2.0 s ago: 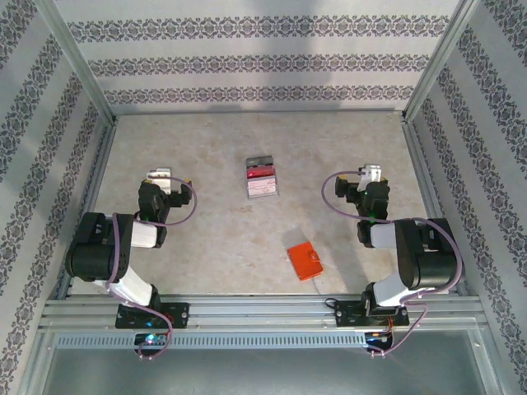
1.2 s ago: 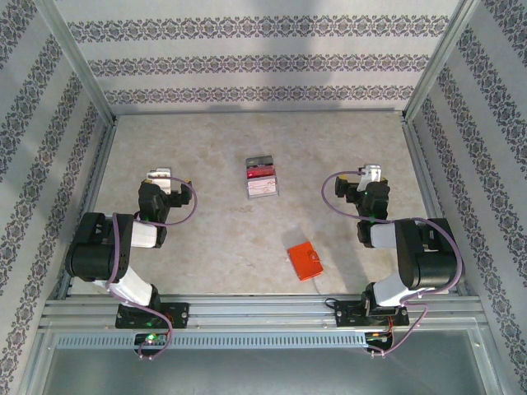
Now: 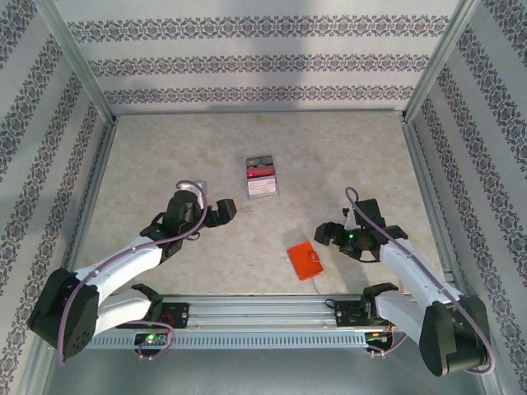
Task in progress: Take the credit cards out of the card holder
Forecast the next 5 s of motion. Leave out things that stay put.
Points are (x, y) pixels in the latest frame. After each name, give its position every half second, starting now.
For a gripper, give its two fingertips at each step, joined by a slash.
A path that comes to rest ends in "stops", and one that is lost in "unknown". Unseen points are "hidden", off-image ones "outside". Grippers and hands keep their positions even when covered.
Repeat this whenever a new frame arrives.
orange card holder: (305, 260) (305, 260) (305, 260) (304, 260) (304, 261) (303, 256) (301, 229) (298, 203) (292, 192) (284, 192) (276, 192)
robot's left gripper: (210, 208)/(233, 204) (209, 206)/(233, 202) (208, 205)/(232, 202) (208, 205)/(232, 202) (207, 206)/(232, 203) (207, 207)/(232, 203) (208, 205)/(232, 202) (222, 185)/(243, 182) (261, 178)/(271, 174) (273, 181)/(277, 180) (269, 187)/(269, 187)
robot's right gripper: (316, 237)/(335, 246) (315, 249)/(329, 253) (303, 248)/(315, 252) (304, 251)/(314, 254) (307, 253)/(318, 256) (306, 257)/(313, 259) (303, 252)/(303, 253) (308, 214)/(308, 214) (295, 189)/(295, 189) (289, 187)/(289, 187) (293, 188)/(300, 192)

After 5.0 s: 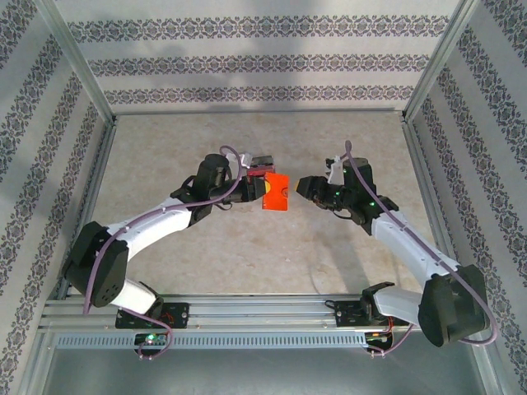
orange card holder: (276, 192) (274, 191) (273, 192) (271, 192) (273, 193) (272, 191) (268, 179) (270, 179) (270, 183) (266, 211) (269, 222)
robot's left gripper: (269, 187)/(269, 187) (268, 186)/(269, 186) (268, 187)/(269, 187) (267, 187)/(267, 187) (268, 187)/(268, 187) (262, 187)/(263, 187) (259, 174)/(260, 174) (261, 174)/(261, 174) (261, 178)/(261, 178) (257, 205)/(259, 205) (251, 220)/(260, 217)
robot's right gripper: (293, 188)/(300, 192) (279, 199)/(287, 201) (277, 195)/(285, 197) (279, 195)/(284, 196) (286, 197)/(286, 197) (298, 191)/(304, 192) (286, 180)/(294, 180) (283, 180)/(289, 180) (289, 183)/(289, 183) (283, 210)/(283, 210) (281, 222)/(281, 222)

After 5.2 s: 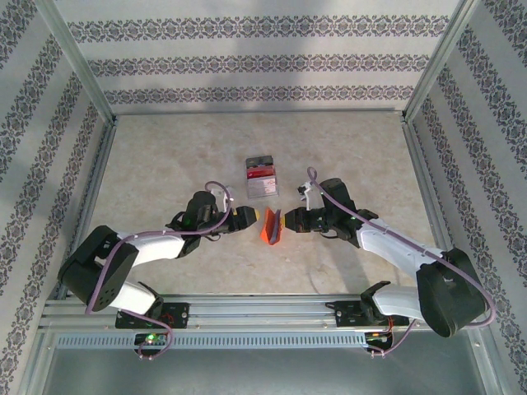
robot's left gripper: (250, 218)/(259, 215) (254, 217)/(267, 213) (257, 221)/(275, 218) (258, 225)/(275, 223) (256, 224)/(272, 223) (248, 223)/(265, 222) (243, 226)/(260, 225) (245, 228)/(262, 227) (246, 227)/(262, 226) (241, 227)/(257, 226) (230, 229)/(247, 227)
robot's right gripper: (281, 222)/(281, 222) (280, 222)/(280, 222) (280, 222)/(280, 222) (280, 222)/(280, 222) (280, 222)/(280, 222) (284, 223)/(284, 223) (288, 223)/(288, 223) (291, 213)/(301, 214) (275, 217)/(281, 218) (278, 226)/(285, 228) (281, 233)/(288, 235)

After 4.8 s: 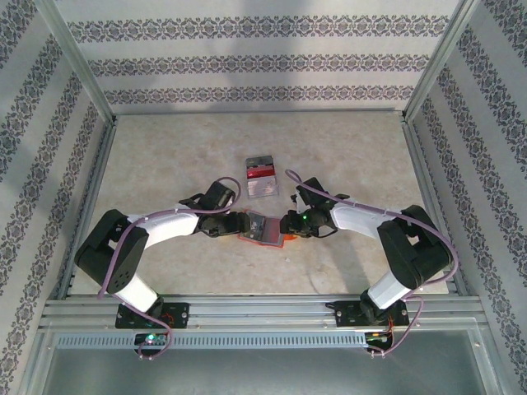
orange card holder: (262, 229) (265, 228) (273, 228) (274, 228) (273, 228) (269, 229) (266, 228) (264, 228) stops
robot's left gripper: (231, 229)/(248, 226) (229, 228)/(247, 225) (237, 210)/(252, 208) (243, 212)/(258, 209) (249, 215)/(263, 211) (248, 221)/(259, 218) (246, 226)/(253, 224) stops
robot's right gripper: (280, 232)/(288, 233) (281, 228)/(288, 230) (277, 221)/(284, 223) (274, 218)/(281, 221) (263, 218)/(267, 220) (258, 220)/(260, 221) (263, 219)/(270, 222) (271, 227)/(280, 231) (272, 229)/(282, 233) (272, 230)/(282, 233) (268, 227)/(276, 230)

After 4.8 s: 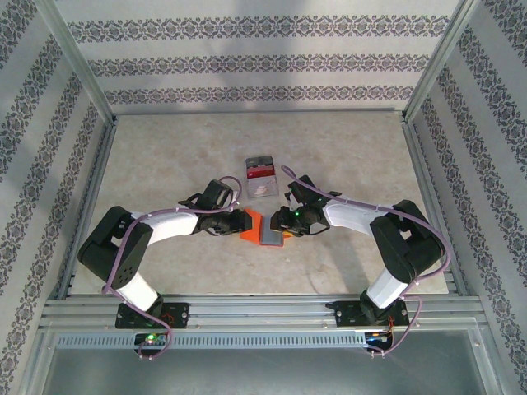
orange card holder: (263, 228) (259, 227) (260, 227) (259, 227) (254, 229) stops
robot's left gripper: (245, 227)/(252, 226) (245, 228)/(253, 226) (240, 225)/(251, 222) (230, 222)/(241, 218) (224, 221)/(235, 216) (229, 227)/(239, 222) (230, 228)/(238, 224) stops
robot's right gripper: (271, 229)/(280, 232) (263, 223)/(272, 227) (259, 220)/(266, 223) (248, 223)/(256, 226) (241, 227)/(248, 230) (240, 227)/(248, 230) (251, 227)/(256, 229) (264, 234)/(266, 235) (264, 235)/(266, 235) (262, 228)/(266, 230) (242, 216)/(246, 218)

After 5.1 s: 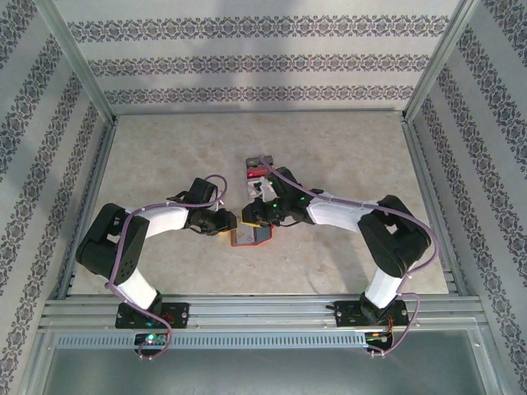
orange card holder: (252, 230) (253, 230) (254, 230) (254, 230) (254, 230) (254, 230) (254, 230) (254, 230) (254, 230) (260, 230) (263, 230)
white credit card: (245, 230) (245, 230) (245, 230) (245, 230) (245, 230) (245, 230) (246, 230) (248, 230) (249, 230) (255, 230) (259, 230)
robot's right gripper: (240, 221)/(244, 222) (248, 225)/(251, 226) (252, 227)/(256, 228) (250, 227)/(254, 229) (250, 228)/(253, 230) (251, 229)/(252, 229) (255, 229)/(255, 229) (252, 228)/(257, 230) (254, 229)/(255, 230) (261, 228)/(261, 228) (264, 228)/(264, 228)

